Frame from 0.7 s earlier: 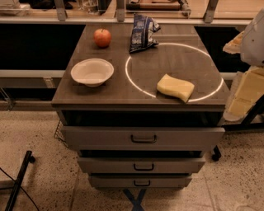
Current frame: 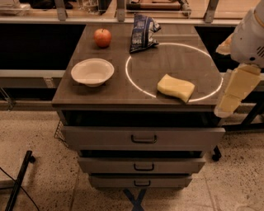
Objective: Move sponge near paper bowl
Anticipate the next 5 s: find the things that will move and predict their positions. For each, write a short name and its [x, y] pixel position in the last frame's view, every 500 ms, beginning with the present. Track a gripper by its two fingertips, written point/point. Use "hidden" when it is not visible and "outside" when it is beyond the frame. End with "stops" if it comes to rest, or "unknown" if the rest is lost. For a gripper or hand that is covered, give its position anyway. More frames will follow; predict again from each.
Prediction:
yellow sponge: [175, 88] [175, 88] [175, 88] [174, 89] [171, 90] [170, 91] [169, 92] [169, 93] [169, 93] [167, 90] [164, 84]
robot gripper: [222, 114]/[218, 50] [197, 110]/[203, 59] [172, 106]/[188, 68] [166, 110]/[181, 79] [168, 105]/[177, 85] [168, 105]/[175, 87] [168, 105]/[174, 88] [168, 105]/[174, 89] [168, 105]/[174, 89] [168, 103]/[173, 85] [166, 100]/[171, 76]

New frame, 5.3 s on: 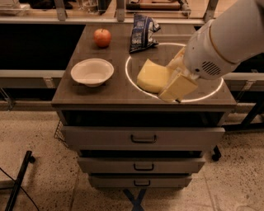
yellow sponge: [162, 80] [139, 76] [116, 72] [99, 67] [94, 63] [96, 63] [110, 70] [121, 75] [125, 78] stops
white paper bowl: [92, 72] [92, 72] [92, 72] [92, 72] [92, 72] [94, 71] [98, 69] [102, 68] stops
robot gripper: [164, 97]/[169, 71] [141, 91]/[146, 68] [119, 85]/[122, 66] [102, 80]/[105, 63] [96, 75]/[99, 59] [94, 72]/[99, 55] [100, 73]/[111, 51] [107, 75]/[121, 48] [113, 77]/[129, 47] [114, 77]/[129, 46] [118, 77]/[131, 45]

